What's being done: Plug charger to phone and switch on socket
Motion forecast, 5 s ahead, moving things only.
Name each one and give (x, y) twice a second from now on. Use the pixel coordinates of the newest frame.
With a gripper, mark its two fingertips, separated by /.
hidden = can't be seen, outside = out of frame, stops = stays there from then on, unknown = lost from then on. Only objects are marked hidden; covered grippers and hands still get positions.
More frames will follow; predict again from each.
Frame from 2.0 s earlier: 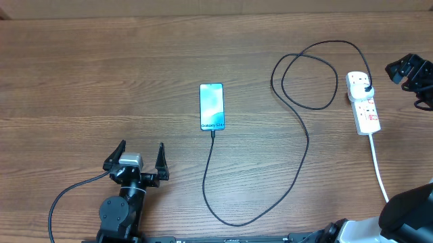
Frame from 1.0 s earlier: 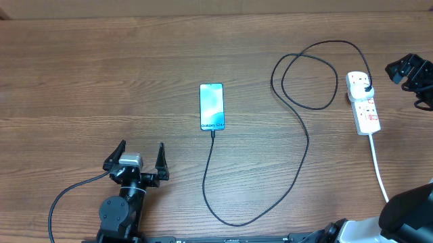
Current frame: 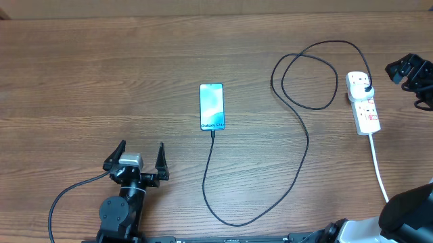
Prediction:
robot's right gripper: (389, 69)/(417, 87) (389, 69)/(417, 87) (389, 69)/(417, 87) (389, 69)/(417, 87) (391, 71)/(420, 89) (398, 59)/(431, 75) (360, 65)/(401, 68) (325, 108)/(365, 102) (316, 131)/(354, 125) (313, 138)/(349, 133) (313, 138)/(349, 133)

